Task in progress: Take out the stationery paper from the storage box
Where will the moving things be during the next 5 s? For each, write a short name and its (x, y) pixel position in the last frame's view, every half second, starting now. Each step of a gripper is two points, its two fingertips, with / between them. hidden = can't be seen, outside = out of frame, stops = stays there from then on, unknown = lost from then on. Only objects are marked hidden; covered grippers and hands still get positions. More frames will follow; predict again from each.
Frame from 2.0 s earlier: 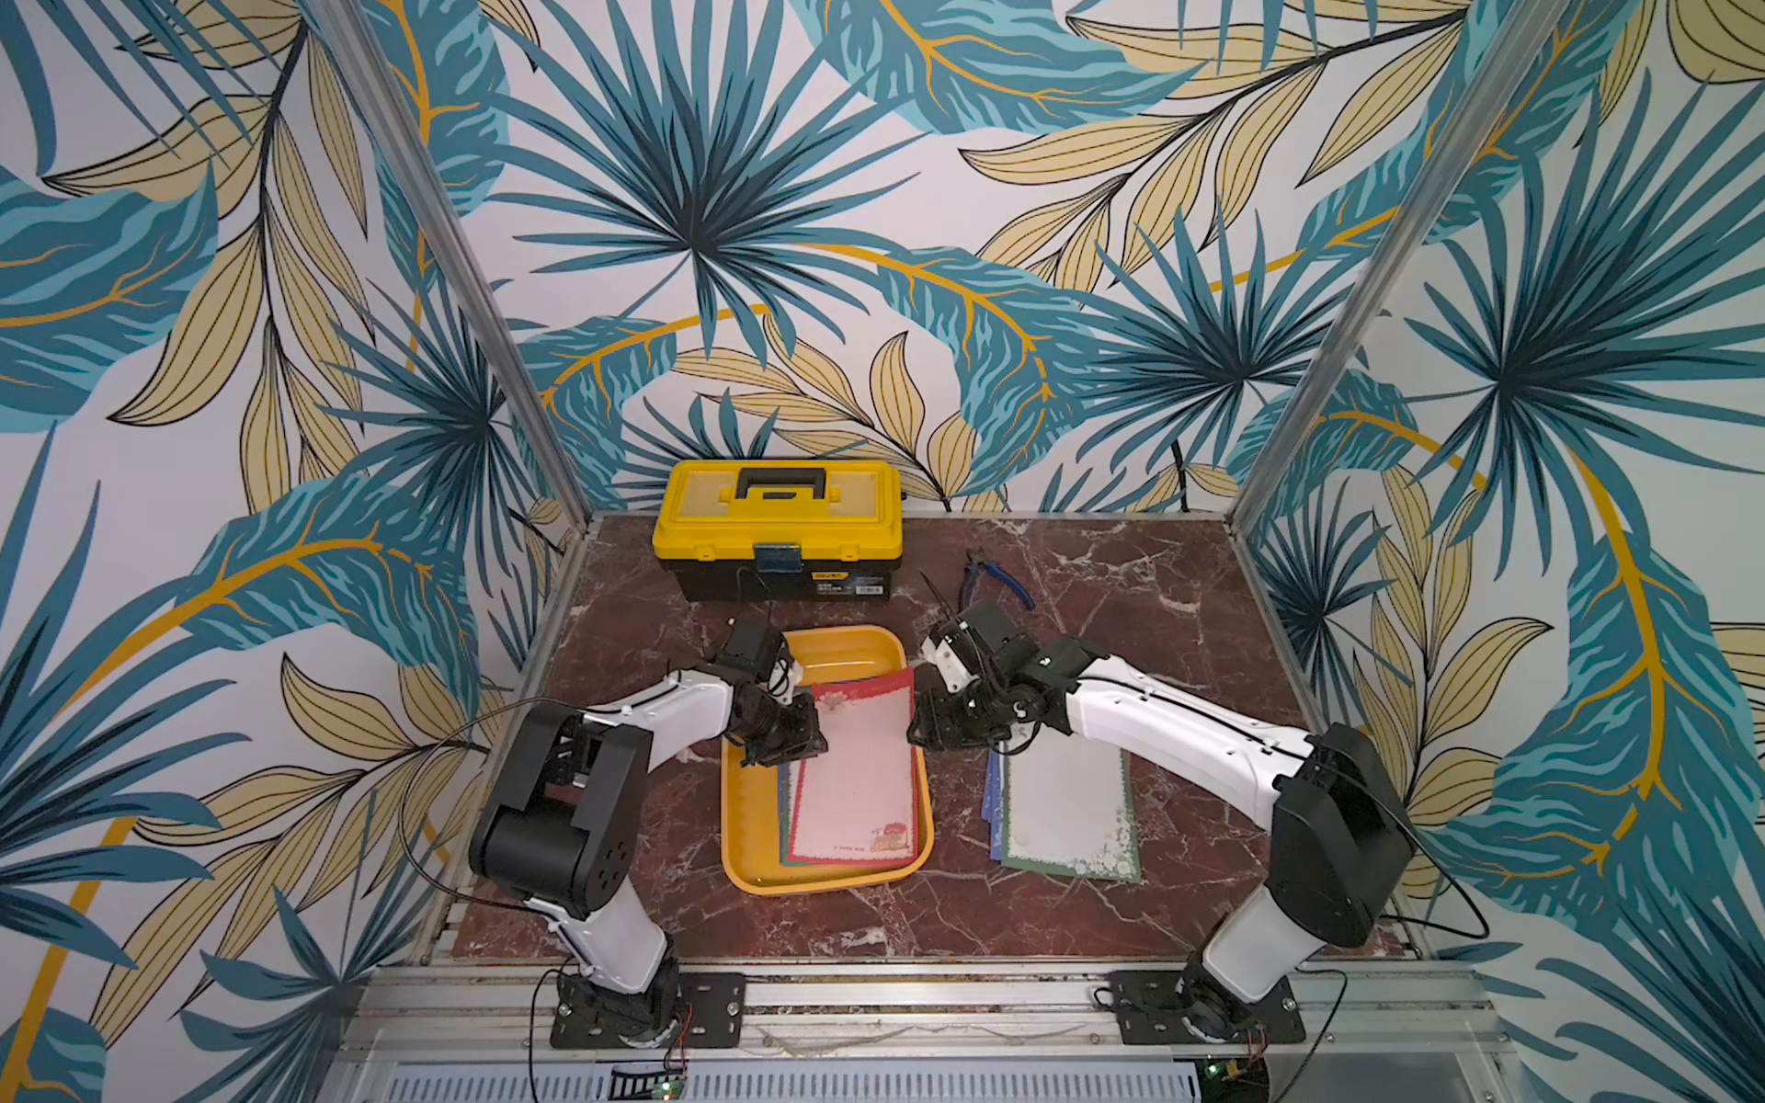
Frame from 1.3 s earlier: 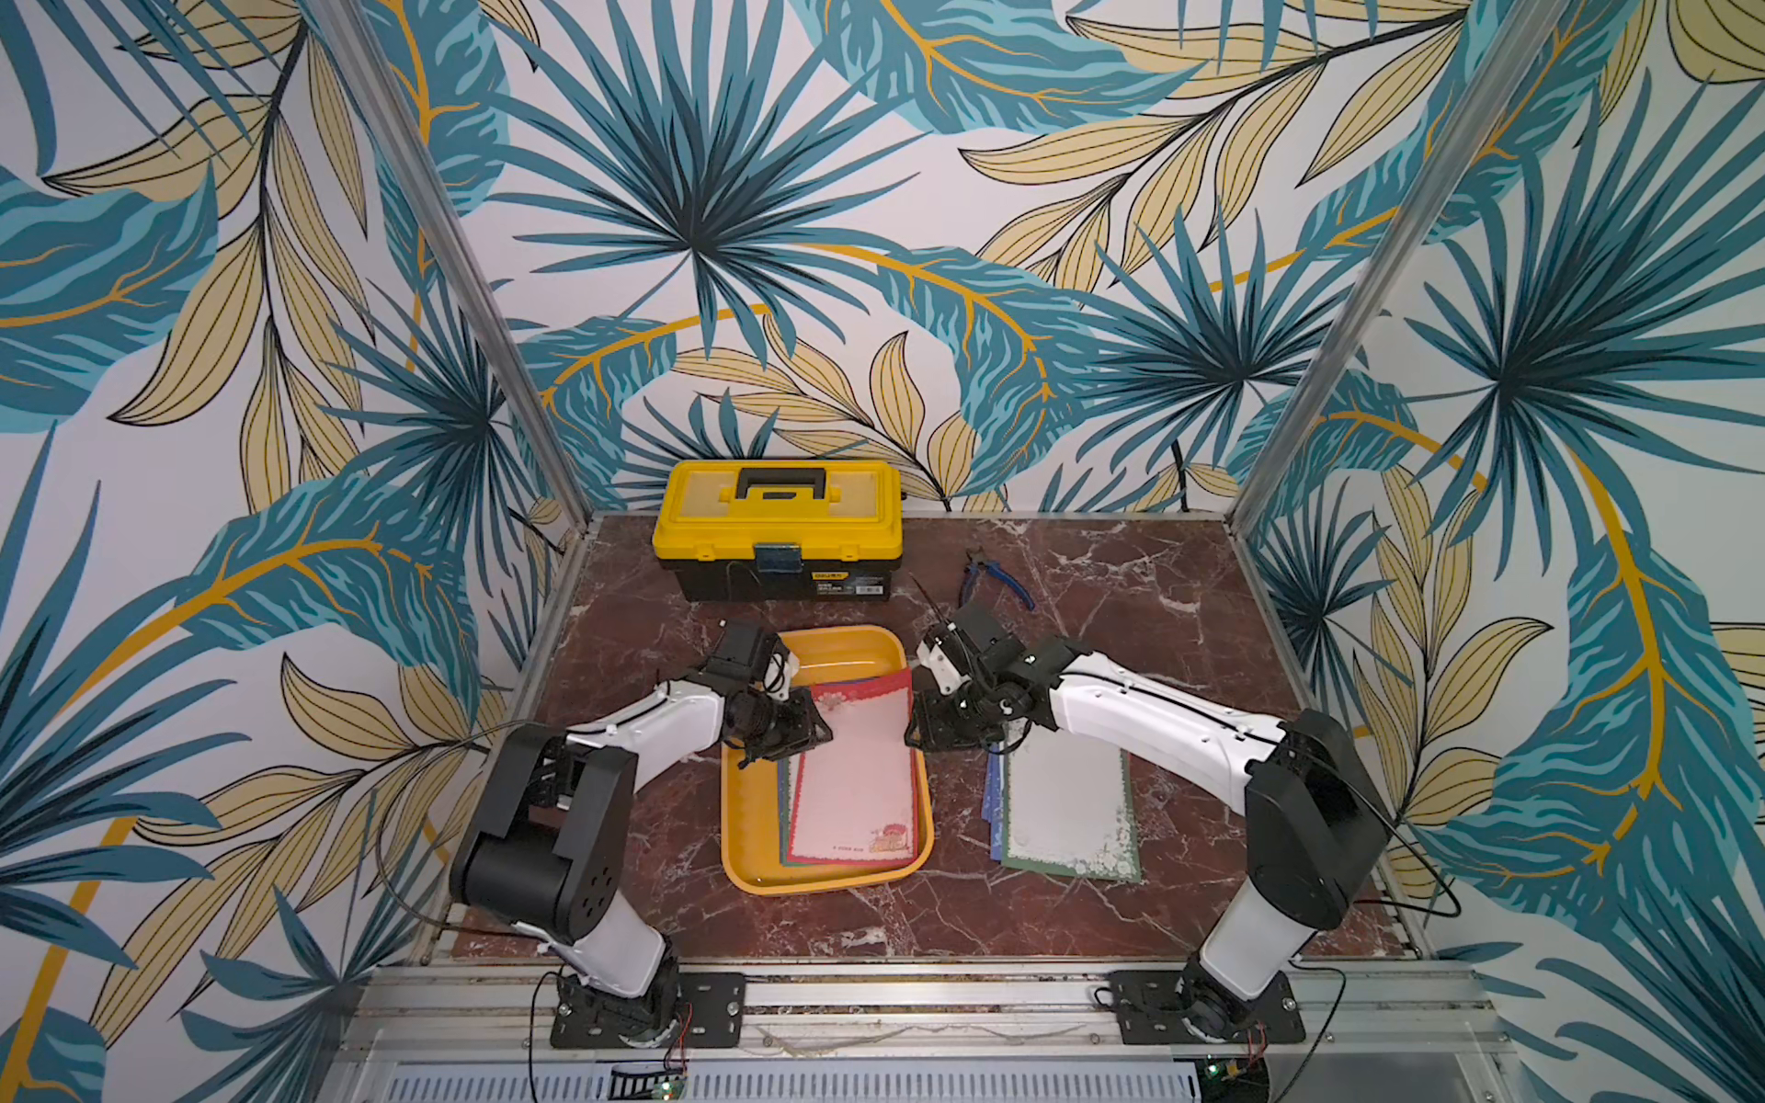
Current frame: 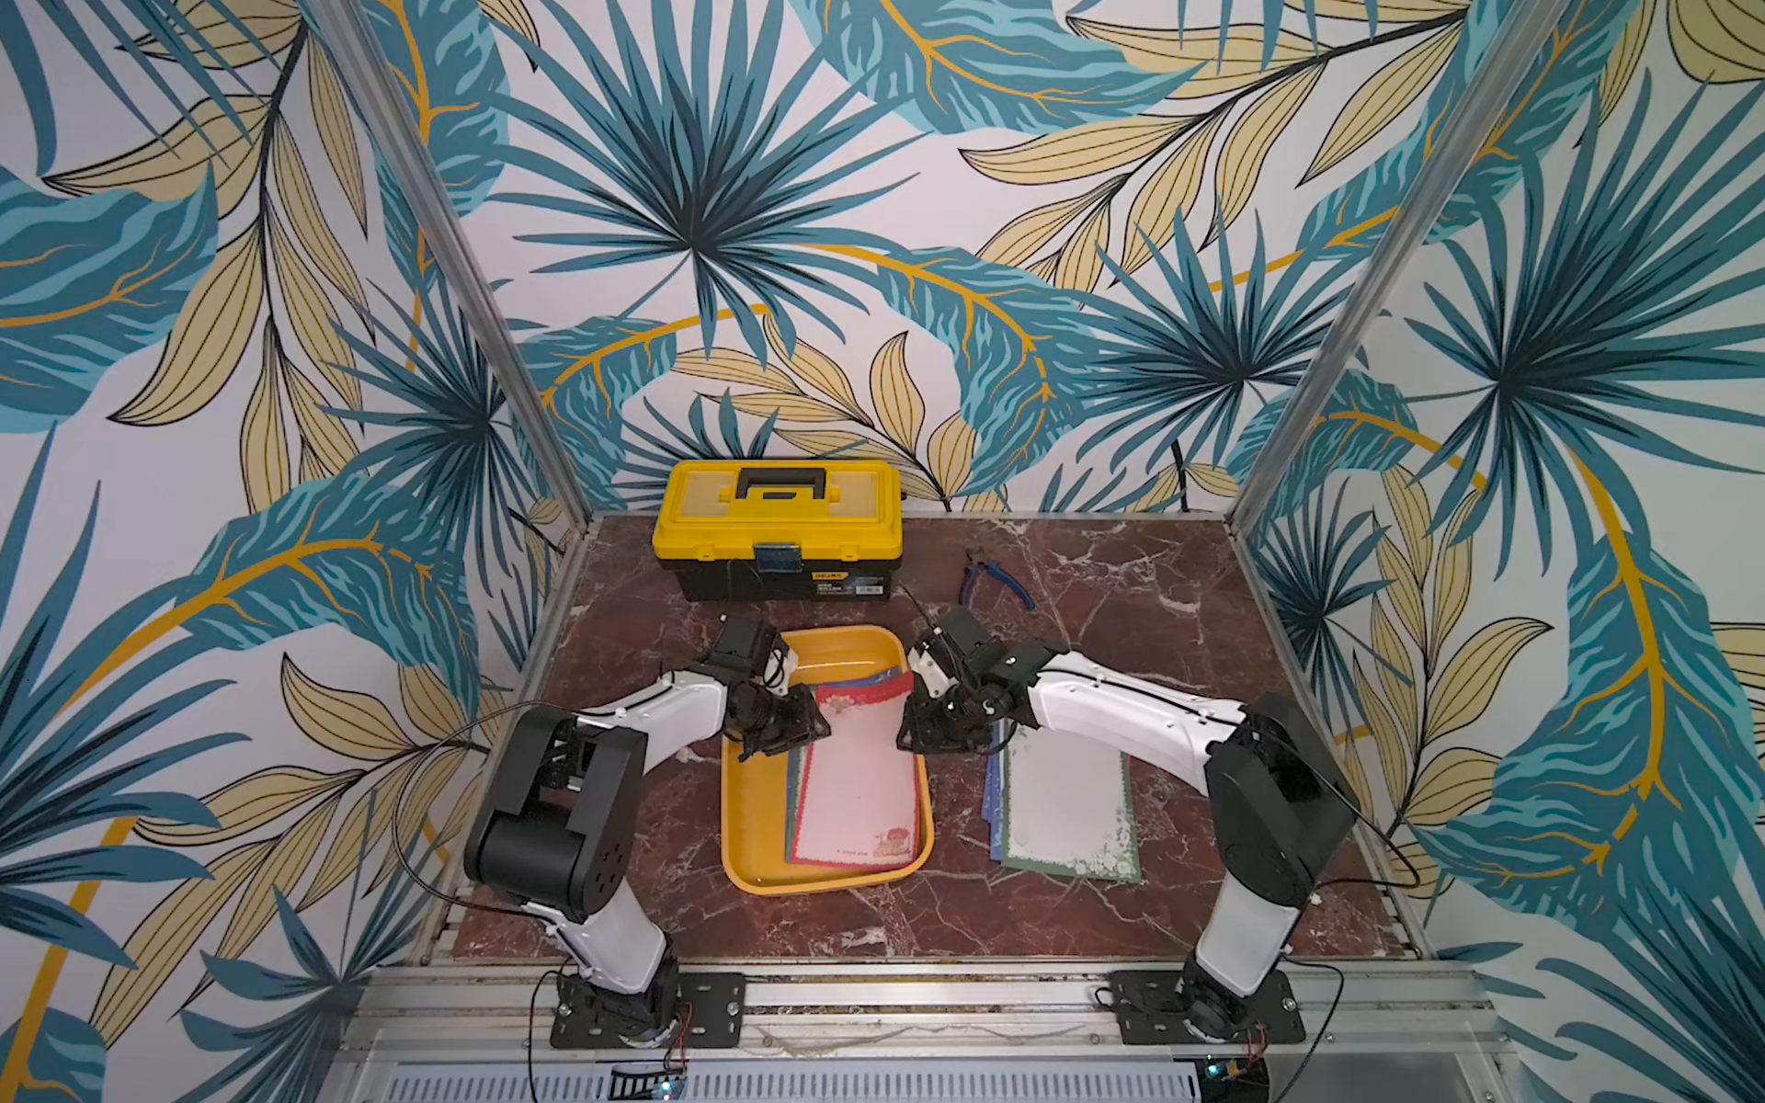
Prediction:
red-bordered stationery paper: (858, 769) (867, 774) (871, 775) (872, 775) (874, 772) (879, 772) (880, 772) (879, 773) (878, 774) (898, 762) (985, 745)
robot's left gripper: (811, 738)/(830, 731) (824, 745)/(838, 739) (829, 747)/(841, 741) (830, 747)/(842, 741) (831, 747)/(843, 741) (832, 747)/(843, 741) (833, 747)/(844, 741) (834, 747)/(844, 741) (834, 746)/(844, 741) (823, 738)/(849, 726) (813, 675)/(845, 665)
robot's right gripper: (899, 744)/(922, 743) (897, 741)/(918, 741) (909, 737)/(922, 736) (900, 726)/(912, 726) (912, 717)/(926, 717) (919, 720)/(934, 719) (925, 717)/(947, 716) (923, 725)/(938, 725) (903, 729)/(915, 729) (925, 720)/(925, 720) (1050, 709)/(1050, 709)

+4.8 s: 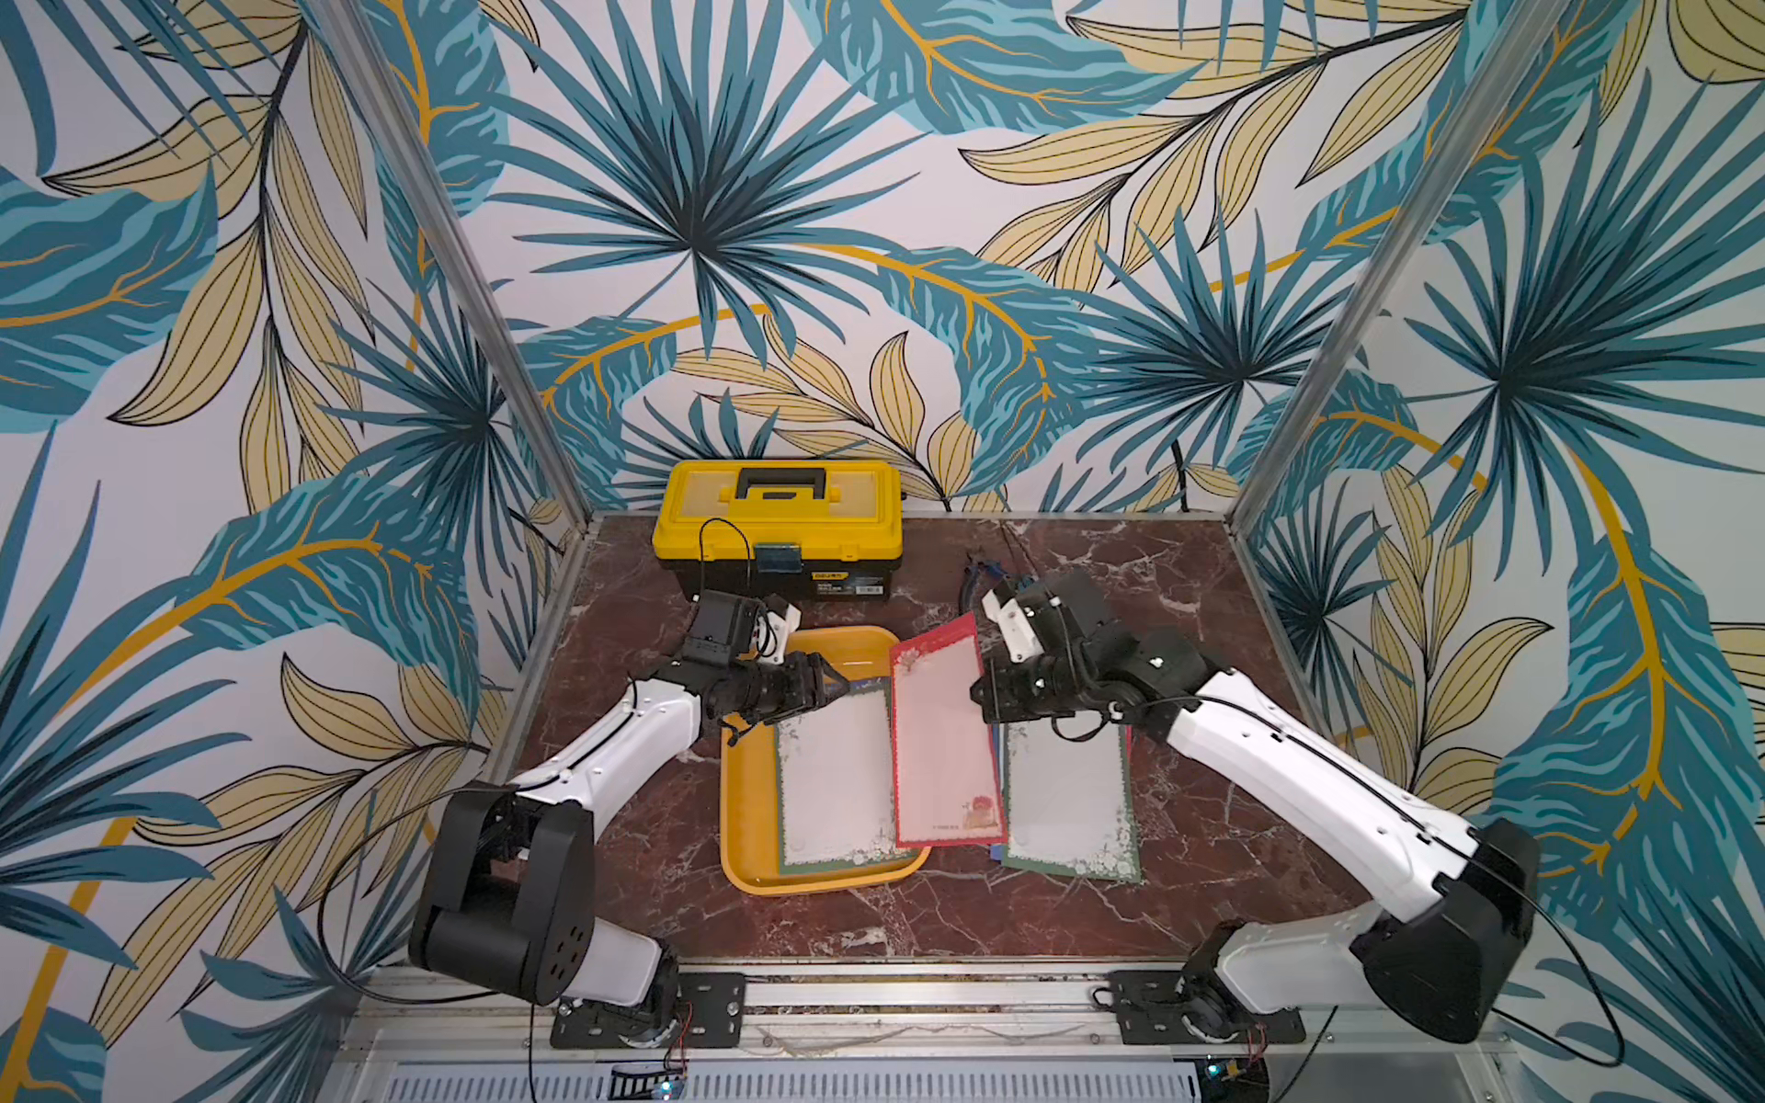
red-bordered stationery paper: (949, 733) (1026, 758) (1074, 777) stops
robot's left gripper: (815, 698)/(847, 686) (811, 671)/(844, 662) (807, 670)/(840, 661) (800, 678)/(834, 669) (779, 699)/(817, 688) (769, 726)/(810, 716) (773, 756)/(814, 748) stops
robot's right gripper: (973, 694)/(973, 694) (1061, 734)/(1061, 734) (1088, 733)/(1088, 733) (1107, 747)/(1108, 747) (1114, 738)/(1159, 746) (1071, 703)/(1117, 704) (970, 728)/(1011, 724) (928, 733)/(965, 730) (918, 735)/(955, 730) stops

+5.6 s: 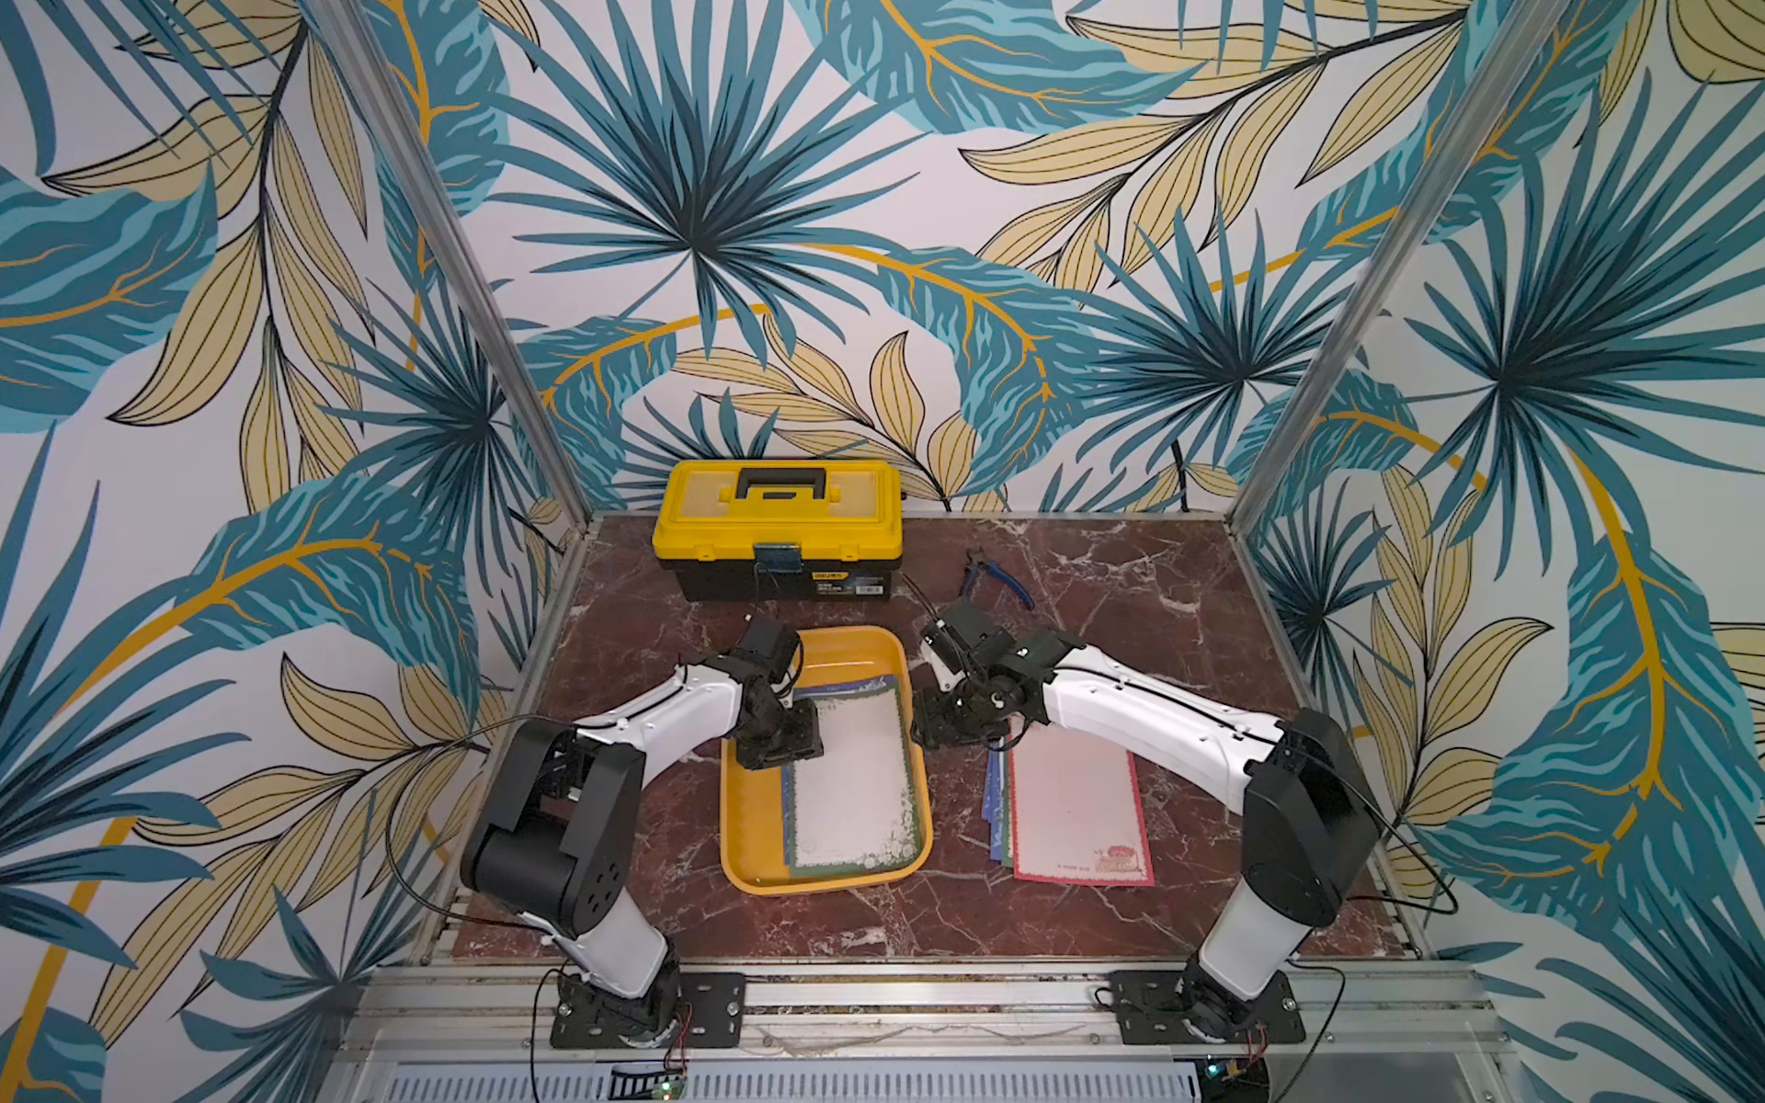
green-bordered stationery paper: (852, 778) (855, 778) (858, 778) (866, 775) (869, 772) (877, 778) (881, 780) (887, 780) (897, 776) (916, 769) (970, 748)
robot's left gripper: (790, 759)/(822, 752) (797, 756)/(826, 747) (803, 750)/(827, 740) (817, 750)/(834, 740) (828, 734)/(840, 726) (833, 748)/(844, 740) (843, 742)/(848, 738) (845, 757)/(852, 752) (847, 757)/(853, 753) (838, 748)/(862, 732) (832, 685)/(859, 674)
robot's right gripper: (914, 736)/(948, 732) (907, 735)/(934, 732) (905, 745)/(926, 743) (901, 741)/(917, 739) (901, 740)/(915, 738) (901, 740)/(915, 738) (901, 739)/(915, 738) (901, 739)/(914, 738) (915, 729)/(927, 727) (928, 718)/(928, 718) (998, 706)/(998, 706)

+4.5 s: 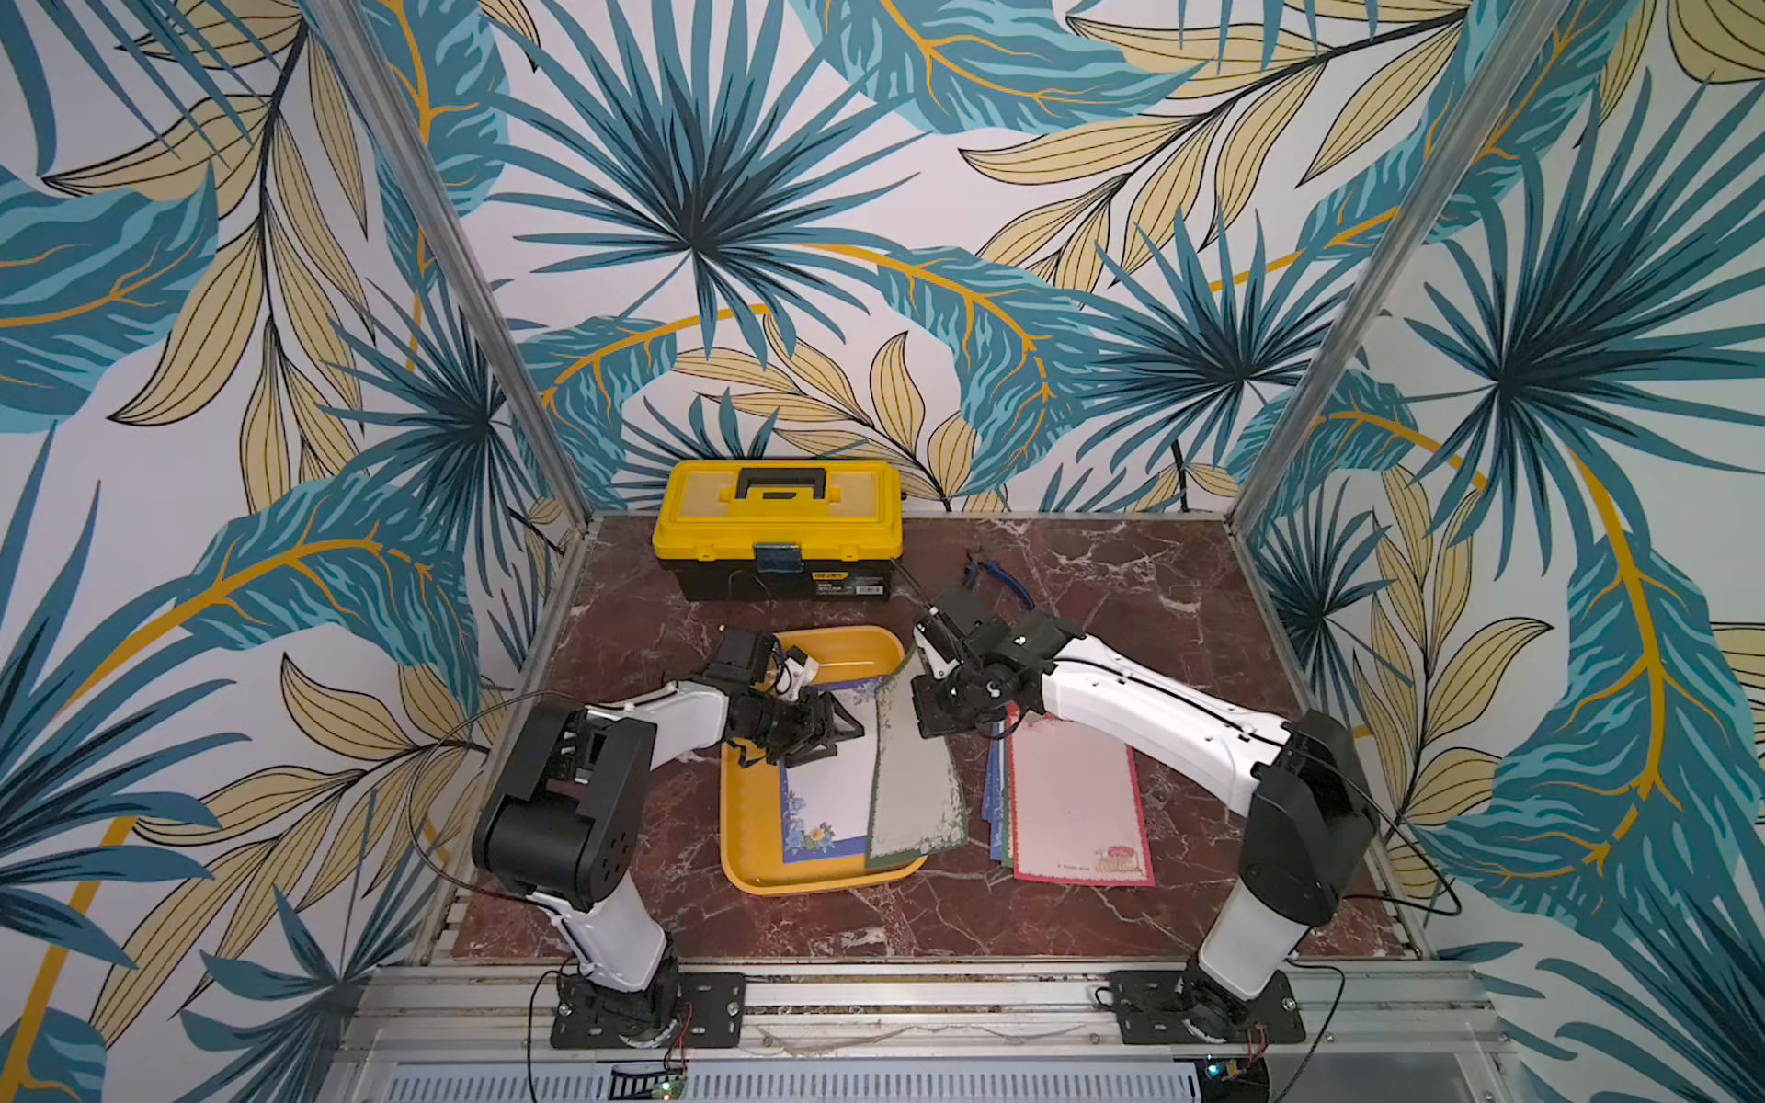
green-bordered stationery paper: (916, 769) (970, 748) (1037, 778) (1053, 785) stops
robot's left gripper: (838, 748)/(862, 732) (832, 685)/(859, 674) (827, 669)/(853, 660) (827, 670)/(853, 660) (820, 677)/(848, 668) (788, 696)/(825, 687) (768, 735)/(809, 727) (774, 764)/(816, 754) (787, 766)/(825, 757) (800, 760)/(828, 748) (819, 746)/(840, 732)
robot's right gripper: (928, 718)/(928, 718) (998, 706)/(998, 706) (1053, 738)/(1053, 738) (1085, 741)/(1085, 741) (1105, 746)/(1132, 753) (1128, 708)/(1174, 716) (968, 710)/(1005, 706) (903, 728)/(938, 726) (891, 736)/(919, 734) (886, 737)/(905, 737) (886, 738)/(902, 738)

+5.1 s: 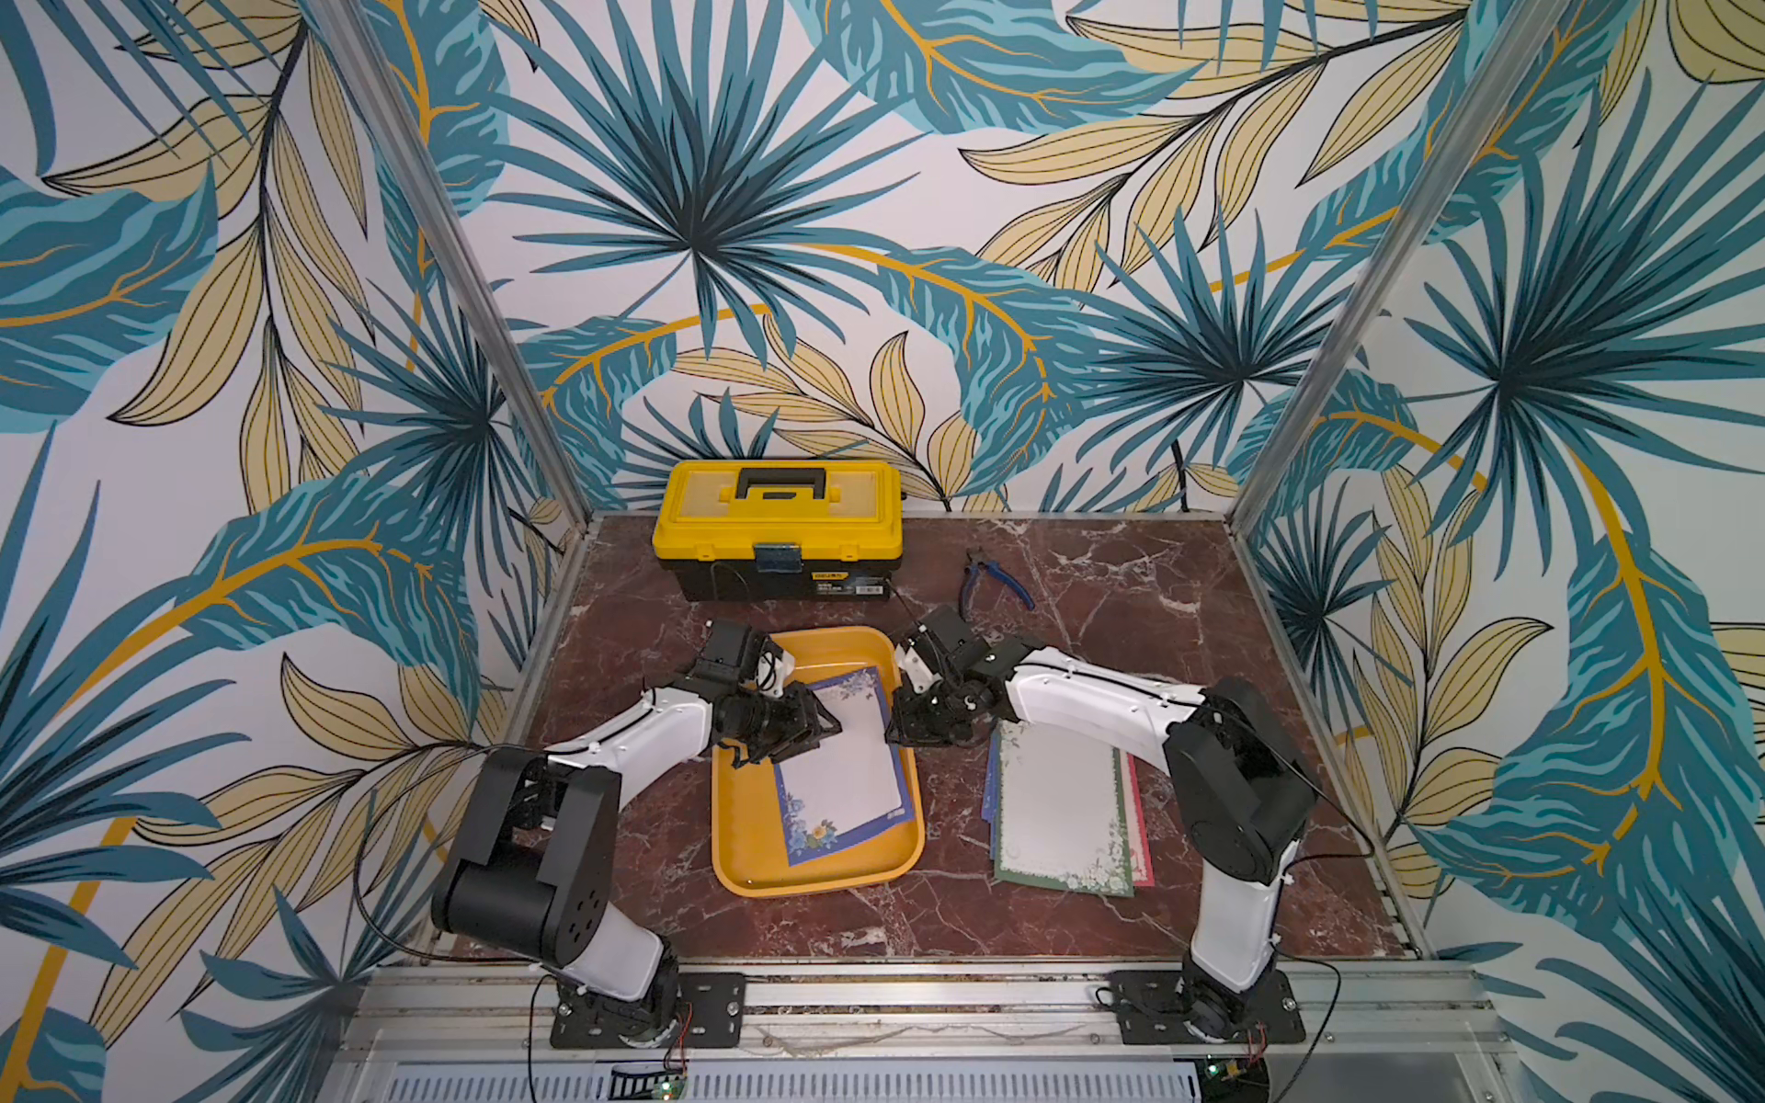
blue-bordered stationery paper: (836, 764) (808, 769) (808, 769) (806, 771) (804, 774) (796, 777) (780, 780) (773, 776) (778, 777) (782, 775) (800, 763)
robot's left gripper: (819, 741)/(839, 728) (779, 737)/(807, 722) (734, 706)/(772, 691) (710, 747)/(746, 728) (724, 751)/(744, 740) (729, 756)/(741, 749) (732, 756)/(742, 751) (734, 756)/(743, 752) (735, 757)/(743, 752) (734, 758)/(749, 750) (711, 733)/(749, 712)
robot's right gripper: (887, 738)/(901, 738) (890, 729)/(919, 727) (860, 724)/(894, 717) (855, 744)/(892, 739) (847, 754)/(884, 749) (820, 754)/(846, 755) (810, 758)/(824, 761) (783, 734)/(798, 740) (794, 746)/(810, 751) (797, 747)/(798, 747) (820, 725)/(820, 725)

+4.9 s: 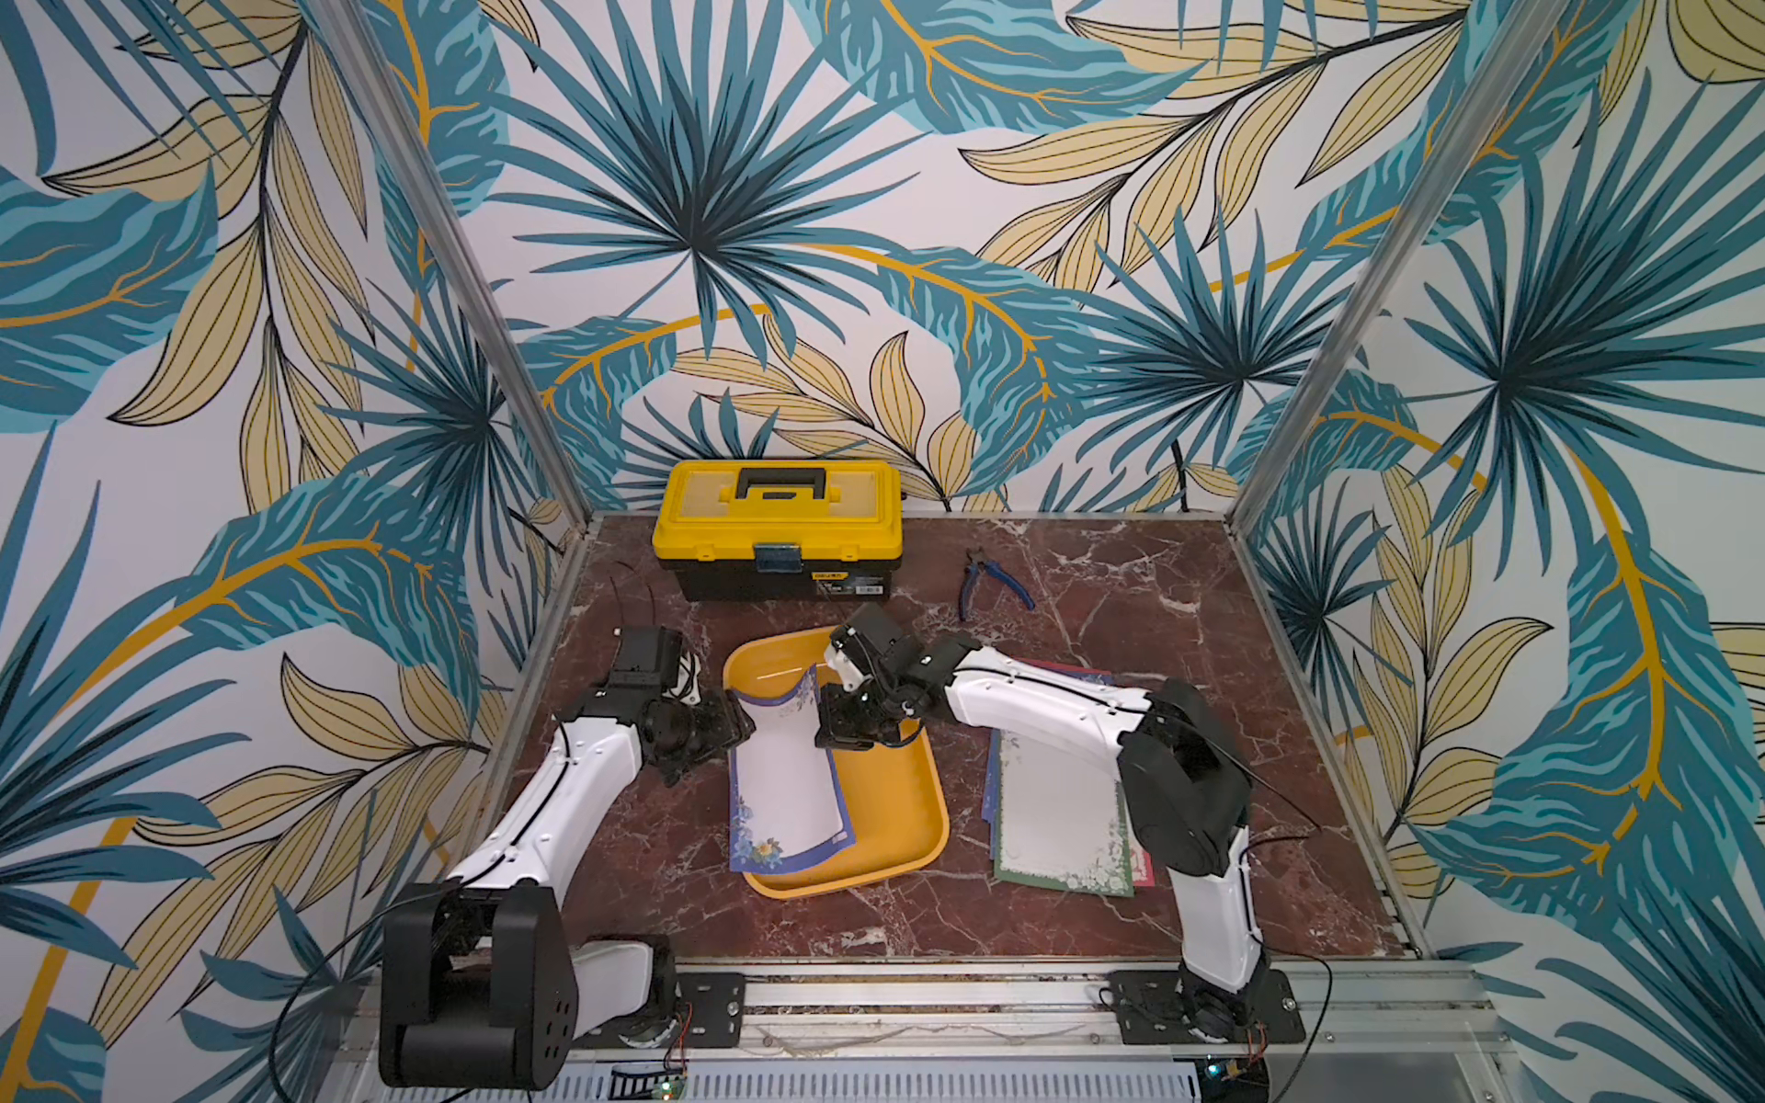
blue-bordered stationery paper: (786, 778) (858, 703) (1009, 700) (1026, 725) (1052, 757) (1065, 784) (1072, 796) stops
robot's left gripper: (716, 746)/(752, 726) (701, 666)/(741, 650) (820, 586)/(860, 594) (885, 610)/(926, 620) (882, 612)/(923, 622) (877, 616)/(919, 626) (864, 622)/(906, 634) (768, 611)/(816, 615) (610, 689)/(655, 676) (647, 670)/(695, 665) (658, 665)/(723, 663)
robot's right gripper: (817, 741)/(817, 741) (869, 689)/(869, 689) (1042, 678)/(1042, 678) (1051, 701)/(1051, 701) (1075, 721)/(1075, 721) (1110, 760)/(1110, 760) (1118, 775)/(1122, 778) (1140, 739)/(1204, 770) (1150, 677)/(1212, 699) (1120, 672)/(1180, 679) (1123, 653)/(1189, 662)

